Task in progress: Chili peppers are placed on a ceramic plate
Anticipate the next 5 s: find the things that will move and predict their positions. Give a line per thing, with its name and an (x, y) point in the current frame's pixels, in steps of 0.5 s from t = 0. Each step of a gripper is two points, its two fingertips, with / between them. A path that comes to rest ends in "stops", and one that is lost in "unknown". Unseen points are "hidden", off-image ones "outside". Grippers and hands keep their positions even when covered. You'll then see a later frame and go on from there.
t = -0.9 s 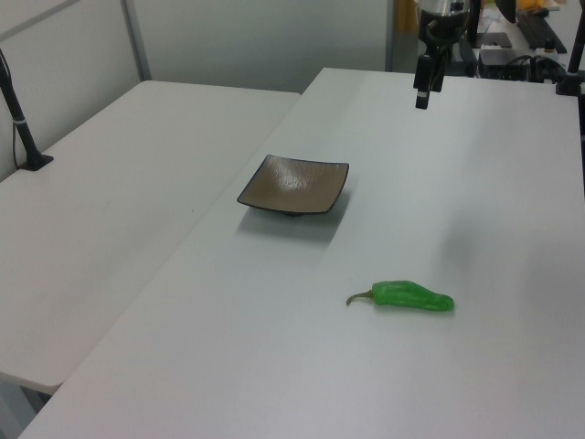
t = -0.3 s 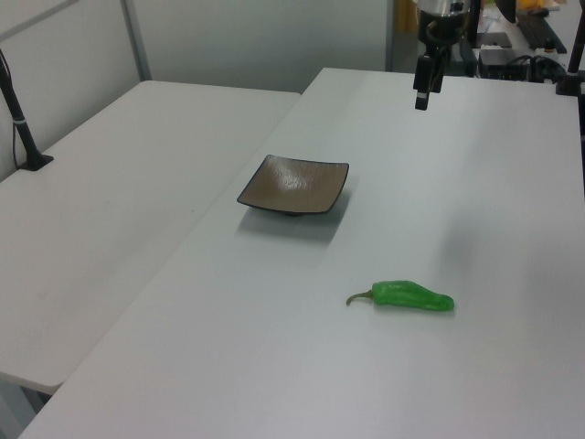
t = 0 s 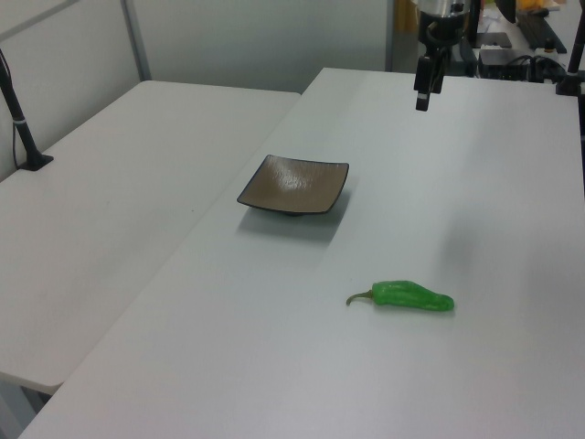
green chili pepper: (408, 295) (408, 295) (408, 295) (408, 295) (408, 295) (408, 295) (406, 294) (396, 286) (378, 224) (355, 176) (327, 170)
gripper: (434, 93)/(421, 109) (436, 94)/(424, 111) (429, 125)/(422, 143) (411, 181)/(408, 201) (405, 230)/(405, 254) (406, 267)/(407, 292) (409, 290)/(411, 305) (403, 290)/(403, 300) (381, 223)/(379, 232) (364, 169)/(360, 175) (329, 166)/(324, 172)

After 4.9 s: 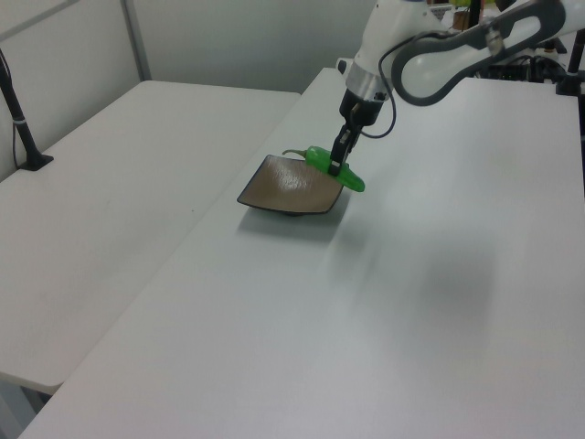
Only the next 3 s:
green chili pepper: (331, 167) (315, 179) (303, 187) stops
gripper: (336, 167)/(331, 173) (310, 165)/(302, 173) (313, 159)/(297, 173) (344, 162)/(330, 178) (401, 144)/(390, 160) (432, 113)/(422, 128) (441, 102)/(432, 117)

